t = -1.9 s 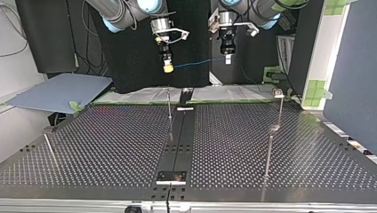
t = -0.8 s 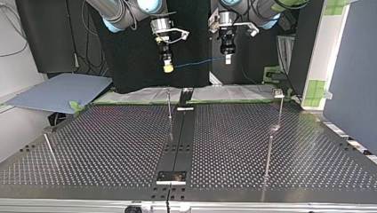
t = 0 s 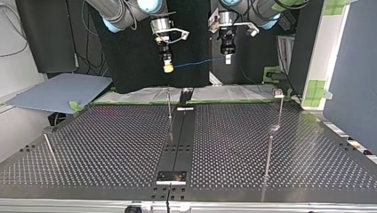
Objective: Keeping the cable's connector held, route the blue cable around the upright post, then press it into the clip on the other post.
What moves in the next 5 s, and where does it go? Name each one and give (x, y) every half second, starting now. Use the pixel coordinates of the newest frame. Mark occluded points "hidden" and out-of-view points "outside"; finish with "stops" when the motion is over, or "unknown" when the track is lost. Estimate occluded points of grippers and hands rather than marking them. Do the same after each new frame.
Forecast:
blue cable with connector: (217, 59) (217, 59) (217, 56) (217, 55) (216, 56) (219, 65) (222, 77) (226, 91) (234, 104) (242, 125) (247, 142)
robot's left gripper: (227, 62) (227, 62) (226, 58) (226, 57) (228, 57) (233, 60) (245, 79) (257, 95) (276, 112) (296, 138) (304, 163)
robot's right gripper: (168, 68) (168, 68) (171, 67) (173, 59) (169, 61) (175, 74) (176, 92) (178, 101) (181, 111) (181, 130) (187, 141)

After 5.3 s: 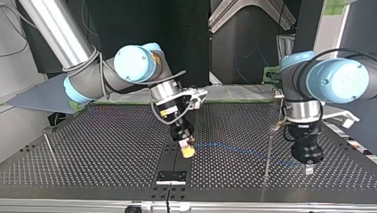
blue cable with connector: (250, 152) (248, 152) (246, 152) (245, 151) (242, 146) (240, 141) (238, 136) (237, 133) (237, 133) (237, 130) (235, 129)
robot's left gripper: (309, 172) (325, 184) (303, 181) (290, 169) (277, 157) (264, 144) (268, 141) stops
robot's right gripper: (189, 148) (192, 148) (190, 147) (190, 144) (192, 138) (192, 129) (194, 118) (193, 106) (191, 96) (191, 91) (190, 83)

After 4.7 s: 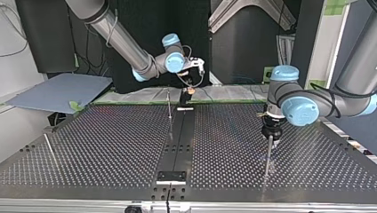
blue cable with connector: (237, 129) (234, 128) (234, 127) (232, 127) (230, 127) (229, 127) (228, 126) (229, 125) (231, 124) (232, 124) (233, 125)
robot's left gripper: (269, 141) (269, 141) (269, 141) (268, 141) (268, 141) (267, 141) (267, 140) (268, 140) (267, 139) (268, 130) (268, 125)
robot's right gripper: (191, 88) (188, 80) (184, 74) (176, 74) (168, 72) (162, 68) (158, 70) (153, 69) stops

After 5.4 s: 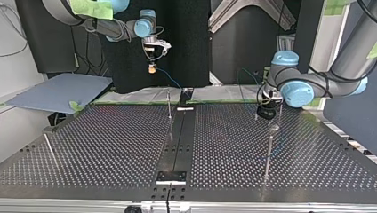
robot's left gripper: (262, 121) (260, 115) (260, 111) (257, 103) (256, 95) (254, 90) (254, 87) (267, 91) (279, 92) (288, 104) (296, 118)

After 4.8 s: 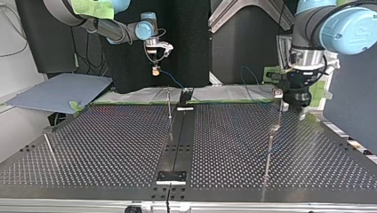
robot's left gripper: (294, 113) (294, 121) (289, 121) (282, 117) (282, 126) (278, 124) (284, 123) (289, 123) (271, 126) (250, 133) (226, 129)

